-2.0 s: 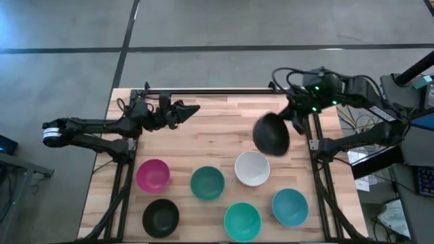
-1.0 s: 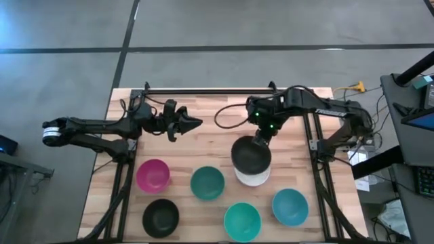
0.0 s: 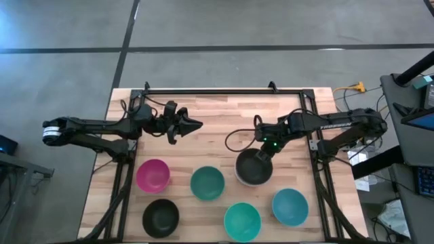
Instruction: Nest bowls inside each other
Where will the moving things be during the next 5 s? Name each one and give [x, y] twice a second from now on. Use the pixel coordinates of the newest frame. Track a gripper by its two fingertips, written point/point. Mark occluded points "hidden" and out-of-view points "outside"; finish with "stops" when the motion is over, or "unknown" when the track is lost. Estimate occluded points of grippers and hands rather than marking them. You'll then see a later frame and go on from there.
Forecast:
robot's left gripper: [203, 123]/[202, 124] [203, 124]/[202, 125] [203, 124]/[202, 125] [203, 124]/[202, 125] [203, 124]/[202, 125] [187, 141]/[185, 142] [168, 150]/[168, 151] [158, 163]/[158, 164] [157, 167]/[158, 170] [151, 159]/[152, 165] [154, 161]/[155, 166]
robot's right gripper: [263, 154]/[263, 154] [262, 156]/[262, 156] [262, 157]/[262, 157] [261, 158]/[262, 157] [256, 153]/[259, 149] [259, 132]/[261, 129] [259, 133]/[261, 131] [260, 137]/[261, 135] [266, 136]/[267, 134] stops

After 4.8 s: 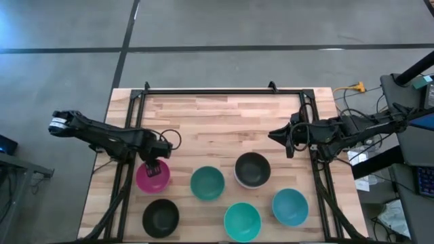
pink bowl: [153, 176] [158, 179] [170, 175] [198, 164] [231, 163] [249, 164] [258, 165] [256, 166] [255, 167] [251, 169] [252, 171]
robot's left gripper: [153, 158]/[155, 164] [155, 164]/[155, 164] [163, 160]/[163, 160] [193, 145]/[193, 145] [227, 145]/[227, 145] [238, 148]/[238, 148] [252, 149]/[252, 149] [245, 149]/[245, 149] [244, 152]/[244, 152] [239, 158]/[239, 158] [239, 157]/[242, 161]
robot's right gripper: [268, 136]/[269, 134] [268, 137]/[269, 135] [268, 137]/[268, 135] [266, 132]/[267, 131] [266, 130]/[267, 128] [272, 131]/[272, 129] [282, 146]/[282, 144] [287, 146]/[288, 144] [291, 144]/[291, 142] [290, 146]/[290, 144] [290, 148]/[290, 146]

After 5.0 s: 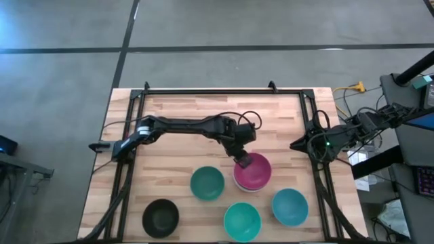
robot's left gripper: [239, 157]/[242, 161] [236, 153]/[238, 159] [237, 161]/[238, 166] [236, 165]/[236, 170] [225, 163]/[225, 168] [186, 159]/[186, 164] [184, 159]/[184, 163] [188, 164]/[188, 168] [193, 170]/[193, 174] stops
robot's right gripper: [290, 148]/[290, 146] [280, 164]/[279, 162] [265, 170]/[264, 170] [259, 175]/[259, 174] [271, 175]/[270, 173] [296, 172]/[296, 169] [304, 186]/[305, 183] [297, 193]/[299, 186] [293, 195]/[294, 190] [293, 195]/[295, 190] [297, 197]/[297, 197]

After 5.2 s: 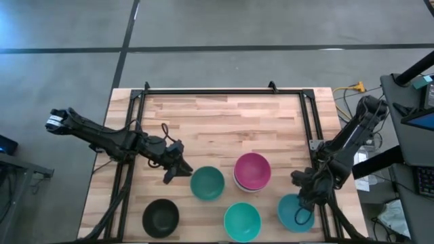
blue bowl: [296, 213] [282, 196] [272, 187] [261, 177] [252, 170] [250, 172] [248, 172] [248, 171] [247, 174] stops
robot's left gripper: [193, 171]/[193, 175] [194, 170]/[194, 174] [200, 172]/[199, 176] [200, 174]/[199, 177] [199, 174]/[198, 177] [199, 174]/[198, 178] [199, 175]/[198, 178] [198, 176]/[197, 180] [197, 179]/[196, 183] [196, 182]/[195, 186] [195, 183]/[194, 187]
robot's right gripper: [298, 198]/[298, 198] [285, 181]/[285, 181] [259, 148]/[259, 147] [260, 151]/[260, 151] [254, 154]/[254, 153] [252, 155]/[252, 155] [250, 155]/[250, 155] [252, 156]/[252, 156] [250, 157]/[250, 157] [252, 161]/[253, 158] [250, 155]/[252, 150]

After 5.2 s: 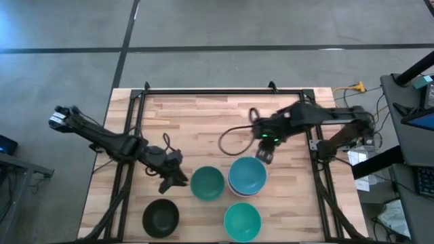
black bowl: [161, 218] [161, 218] [161, 218] [162, 216] [162, 216] [161, 216] [174, 208] [210, 188] [240, 179] [246, 178] [247, 173]
robot's left gripper: [189, 181]/[188, 185] [165, 196]/[163, 201] [164, 203]/[164, 207] [166, 203]/[166, 208] [170, 195]/[170, 200] [162, 195]/[162, 200] [165, 201]/[165, 201] [208, 170]/[208, 170] [235, 166]/[235, 166] [243, 164]/[243, 164] [237, 158]/[237, 158]
robot's right gripper: [259, 148]/[261, 143] [283, 141]/[286, 137] [282, 150]/[284, 146] [280, 153]/[283, 150] [281, 153]/[283, 150] [279, 154]/[281, 151] [278, 156]/[279, 153] [273, 161]/[274, 158] [263, 178]/[263, 176] [265, 179]/[265, 176] [269, 177]/[268, 174]

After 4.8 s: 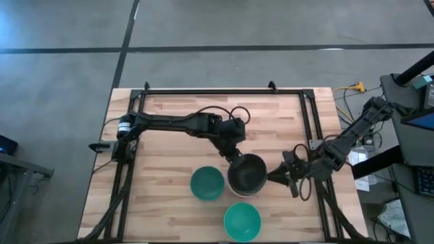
robot's left gripper: [239, 161]/[239, 161] [237, 157]/[237, 157] [236, 158]/[236, 158] [238, 161]/[238, 162] [236, 158]/[239, 160] [236, 160]/[238, 164] [238, 167]/[238, 171] [238, 160]/[238, 165] [235, 170]/[234, 175] [233, 173]/[232, 179] [232, 173]/[231, 178]
robot's right gripper: [267, 178]/[266, 176] [269, 176]/[269, 173] [268, 175]/[268, 173] [266, 176]/[265, 173] [266, 176]/[265, 173] [264, 173]/[264, 171] [264, 172]/[264, 170] [263, 173]/[263, 171] [250, 187]/[250, 185] [244, 189]/[244, 186] [245, 184]/[245, 181]

